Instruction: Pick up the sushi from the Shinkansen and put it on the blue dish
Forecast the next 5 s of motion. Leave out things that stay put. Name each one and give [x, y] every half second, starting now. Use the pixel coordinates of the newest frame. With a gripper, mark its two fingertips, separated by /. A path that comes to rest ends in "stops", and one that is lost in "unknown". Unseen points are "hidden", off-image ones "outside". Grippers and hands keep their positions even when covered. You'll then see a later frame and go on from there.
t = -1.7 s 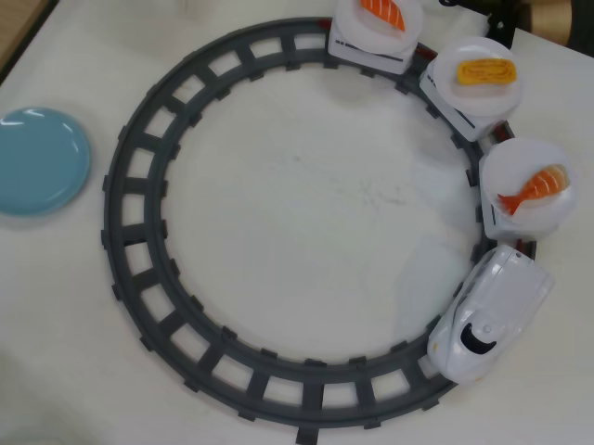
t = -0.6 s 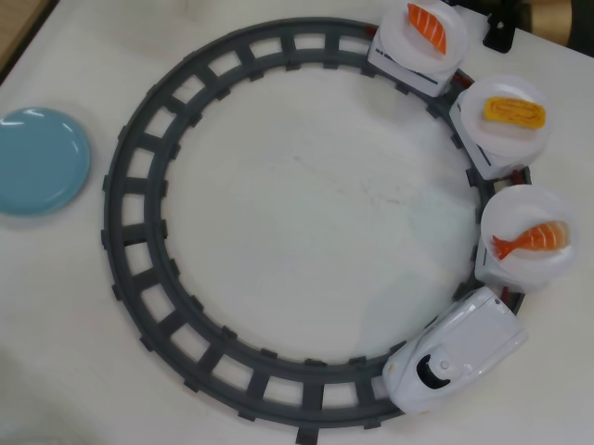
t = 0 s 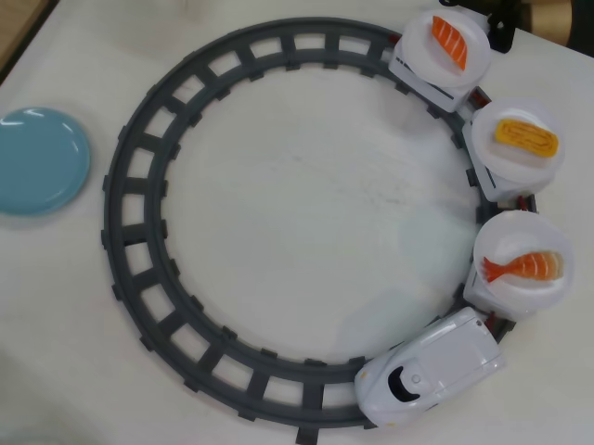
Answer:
shrimp sushi: [526, 266] [516, 288] [504, 309] [487, 329] [468, 347] [447, 362] [425, 374] [402, 383] [370, 386] [332, 383] [299, 380]
yellow egg sushi: [526, 138] [533, 160] [537, 183] [538, 207] [536, 231] [531, 254] [522, 277] [511, 298] [496, 319] [479, 339] [458, 356]
salmon sushi: [449, 42] [467, 56] [484, 72] [498, 89] [512, 108] [523, 129] [530, 151] [535, 173] [537, 197] [537, 222] [532, 245]
white toy Shinkansen locomotive: [430, 368] [406, 377] [381, 385] [355, 390] [327, 393] [299, 392] [272, 386] [247, 378] [224, 367] [202, 355] [183, 340]
train car with white plate: [522, 263] [512, 284] [501, 305] [487, 325] [469, 343] [449, 358] [427, 370] [405, 379] [378, 386] [350, 389] [321, 390]
train car with white plate: [515, 147] [522, 168] [528, 188] [530, 211] [528, 234] [522, 256] [515, 278] [505, 299] [491, 319] [474, 338] [453, 354]
train car with white plate: [443, 56] [460, 70] [476, 85] [490, 102] [502, 122] [513, 142] [521, 163] [526, 183] [529, 206] [529, 228] [525, 252]
white robot gripper: outside outside outside outside outside [293, 286]/[260, 347] [348, 337]/[316, 395] [368, 341]/[343, 393] [363, 358]/[342, 398] [326, 356]/[312, 379] [194, 260]/[191, 281]

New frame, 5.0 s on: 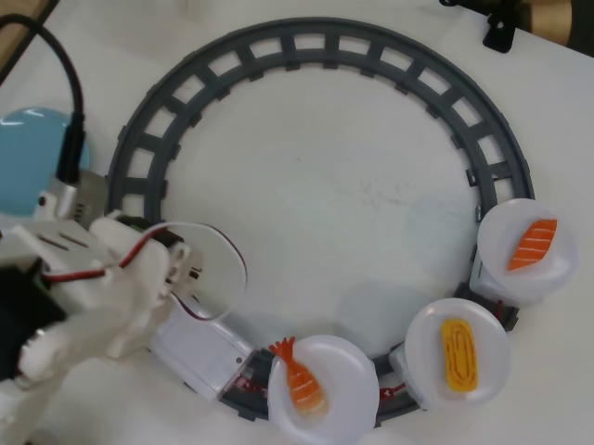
shrimp sushi: [301, 380] [277, 374] [254, 366] [227, 377] [159, 306] [57, 227] [4, 182] [13, 166] [28, 162] [43, 158] [44, 158]
yellow egg sushi: [459, 355] [436, 368] [412, 379] [385, 387] [356, 391] [327, 392] [298, 389] [270, 381] [243, 370] [217, 359] [195, 344]
salmon sushi: [533, 244] [525, 267] [516, 289] [503, 309] [486, 329] [467, 347] [445, 363] [419, 374] [393, 382] [367, 390] [338, 393]
white toy Shinkansen locomotive: [184, 341] [167, 322] [152, 303] [142, 282] [136, 258] [132, 233] [128, 208] [129, 186] [132, 165] [135, 145] [143, 126]
train car with white plate: [323, 390] [296, 387] [272, 383] [248, 373] [221, 361] [198, 347] [178, 329] [161, 309] [148, 287] [134, 266] [127, 243]
train car with white plate: [455, 353] [434, 366] [411, 377] [386, 385] [359, 389] [330, 391] [302, 389] [275, 382] [250, 373] [224, 363] [202, 349]
train car with white plate: [525, 250] [518, 273] [509, 294] [496, 314] [479, 333] [460, 349] [439, 363] [414, 374] [389, 381] [364, 389] [336, 391]
white robot gripper: [190, 255]/[188, 276] [245, 325]/[230, 353] [247, 344]/[237, 372] [214, 345]/[206, 359] [137, 287]/[132, 297] outside outside outside outside outside outside

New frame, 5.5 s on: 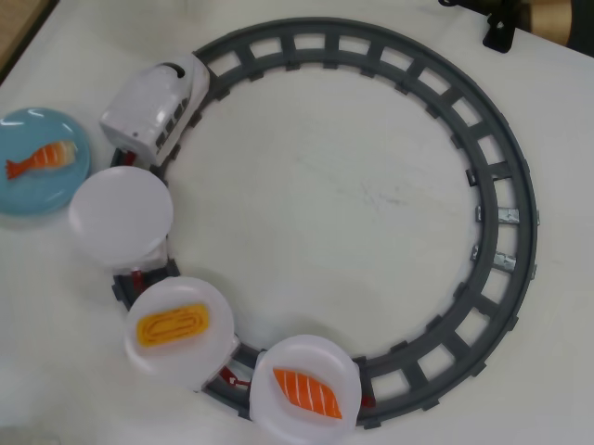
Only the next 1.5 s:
yellow egg sushi: [173, 324] [155, 304] [143, 280] [130, 256]
salmon sushi: [307, 392] [279, 388] [253, 376] [227, 365]
white toy Shinkansen locomotive: [155, 108] [169, 91] [186, 77] [203, 64]
train car with white plate: [122, 219] [120, 195] [124, 173] [128, 151]
train car with white plate: [181, 332] [162, 312] [150, 290] [137, 268]
train car with white plate: [305, 390] [278, 387] [253, 376] [228, 365]

